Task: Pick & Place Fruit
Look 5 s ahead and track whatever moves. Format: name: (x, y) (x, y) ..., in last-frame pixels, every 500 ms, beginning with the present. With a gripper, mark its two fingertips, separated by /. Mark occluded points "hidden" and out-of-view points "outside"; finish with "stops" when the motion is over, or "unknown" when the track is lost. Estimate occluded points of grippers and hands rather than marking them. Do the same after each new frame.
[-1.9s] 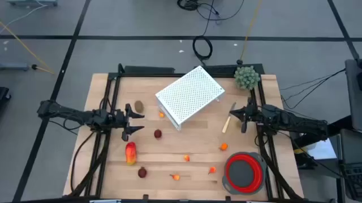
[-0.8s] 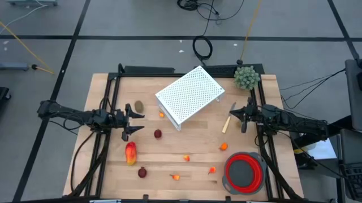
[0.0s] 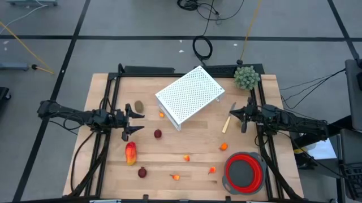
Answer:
robot's right gripper: (230, 112)/(230, 112) (230, 112)/(230, 112) (230, 112)/(230, 112) (231, 108)/(231, 108) (233, 103)/(233, 103) (228, 116)/(228, 116) (224, 133)/(224, 133) (232, 148)/(232, 148) (236, 154)/(236, 153) (240, 158)/(237, 150) (241, 158)/(238, 150)

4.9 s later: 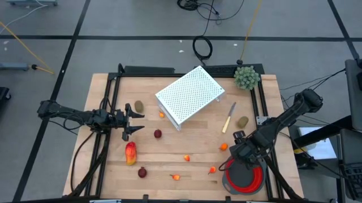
red and gray colander: (244, 173) (246, 176) (248, 179) (239, 183) (223, 177) (205, 164) (192, 137) (193, 114) (190, 100) (184, 89) (182, 78)
robot's left gripper: (145, 117)/(144, 127) (145, 117)/(144, 127) (145, 117)/(144, 127) (145, 117)/(144, 127) (145, 118)/(144, 127) (144, 117)/(143, 124) (144, 116)/(142, 123) (144, 113)/(142, 120) (142, 108)/(143, 114) (142, 98)/(144, 105) (158, 93)/(164, 101)
robot's right gripper: (242, 158)/(239, 149) (239, 158)/(238, 153) (243, 161)/(243, 161) (234, 168)/(234, 168) (216, 166)/(216, 166) (203, 147)/(203, 147) (196, 125)/(196, 125) (200, 103)/(200, 103) (202, 91)/(202, 91) (195, 82)/(195, 82) (198, 69)/(198, 69)

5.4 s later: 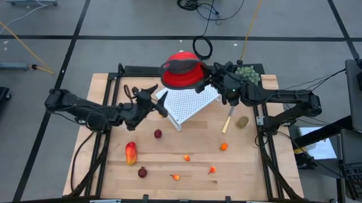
red and gray colander: (182, 71) (181, 72) (177, 77) (177, 78) (177, 78) (176, 78) (175, 78) (175, 79) (176, 80) (180, 88) (183, 92)
robot's left gripper: (159, 85)/(168, 91) (158, 82)/(167, 86) (159, 82)/(167, 85) (158, 82)/(167, 85) (160, 82)/(166, 85) (163, 84)/(164, 84) (163, 84)/(163, 84) (163, 84)/(163, 84) (164, 85)/(164, 85) (170, 91)/(170, 91) (174, 96)/(174, 96)
robot's right gripper: (202, 65)/(202, 65) (200, 66)/(200, 66) (196, 70)/(196, 70) (196, 71)/(196, 71) (196, 71)/(196, 71) (193, 74)/(193, 74) (190, 78)/(193, 75) (189, 83)/(195, 75) (197, 80)/(205, 73) (201, 93)/(207, 85) (215, 103)/(216, 100)

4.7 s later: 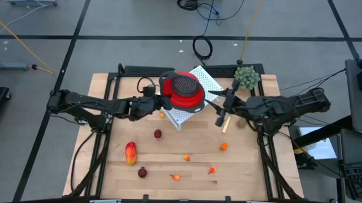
red and gray colander: (182, 91) (184, 92) (175, 91) (175, 95) (178, 99) stops
robot's left gripper: (172, 94)/(172, 94) (173, 98)/(173, 98) (162, 98)/(162, 98) (161, 103)/(161, 103) (164, 105)/(164, 105) (164, 103)/(164, 103) (166, 105)/(166, 105) (167, 105)/(167, 105) (166, 106)/(167, 105) (163, 107)/(168, 104) (160, 104)/(166, 101)
robot's right gripper: (207, 98)/(210, 91) (220, 106)/(220, 106) (234, 112)/(234, 112) (236, 116)/(236, 116) (243, 115)/(243, 115) (246, 114)/(246, 114) stops

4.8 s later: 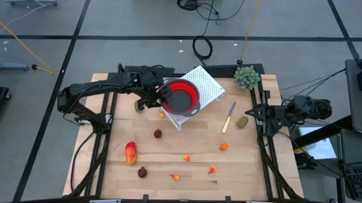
robot's left gripper: (162, 105)/(167, 102) (156, 103)/(161, 101) (142, 120)/(146, 119) (137, 128)/(140, 128) (137, 128)/(140, 128) (138, 124)/(141, 123) (138, 123)/(141, 123) (131, 131)/(141, 130) (123, 144)/(137, 143) (118, 148)/(133, 146) (121, 153)/(135, 150)
robot's right gripper: (245, 112)/(245, 112) (245, 113)/(245, 113) (244, 110)/(244, 110) (243, 112)/(243, 112) (236, 124)/(236, 124) (233, 132)/(233, 132) stops

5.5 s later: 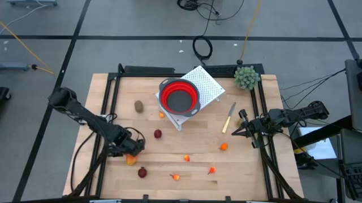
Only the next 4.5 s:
red and yellow mango: (131, 153) (132, 153) (133, 153) (134, 152) (146, 144) (161, 135) (173, 126) (173, 121) (173, 116) (172, 108)
robot's left gripper: (123, 155)/(136, 153) (125, 157)/(139, 155) (128, 156)/(137, 154) (130, 155)/(139, 154) (140, 145)/(148, 146) (161, 129)/(167, 132) (179, 121)/(183, 129) (178, 130)/(177, 146) (179, 132)/(177, 149) (178, 103)/(181, 108)

